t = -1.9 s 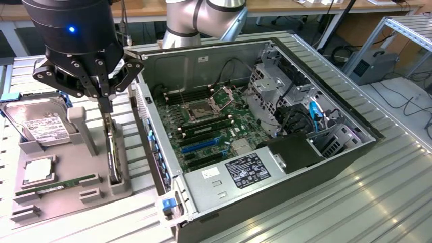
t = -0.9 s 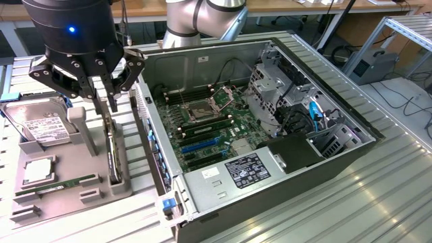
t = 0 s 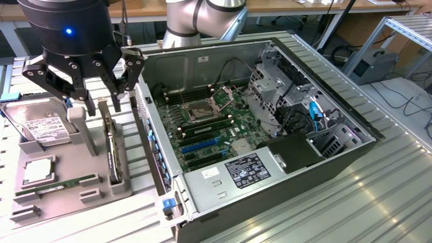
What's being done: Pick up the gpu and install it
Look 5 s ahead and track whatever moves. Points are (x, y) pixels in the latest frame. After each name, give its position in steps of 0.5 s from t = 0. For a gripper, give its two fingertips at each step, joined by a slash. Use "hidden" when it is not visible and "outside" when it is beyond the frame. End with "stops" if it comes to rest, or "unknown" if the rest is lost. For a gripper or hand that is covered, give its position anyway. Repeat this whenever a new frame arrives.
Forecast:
gripper: (117, 109)/(94, 112) (116, 111)/(94, 114) (116, 112)/(94, 116) (117, 114)/(95, 117) (117, 115)/(96, 119) (118, 117)/(96, 120) (118, 118)/(97, 122) (119, 120)/(98, 124) stops

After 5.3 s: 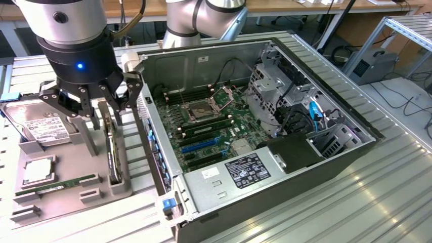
gripper: (119, 122)/(99, 126) (119, 123)/(100, 127) (120, 124)/(100, 128) (120, 125)/(100, 129) (120, 126)/(101, 129) (120, 127)/(101, 130) (120, 127)/(101, 131) (121, 130)/(102, 134) (121, 133)/(102, 136) stops

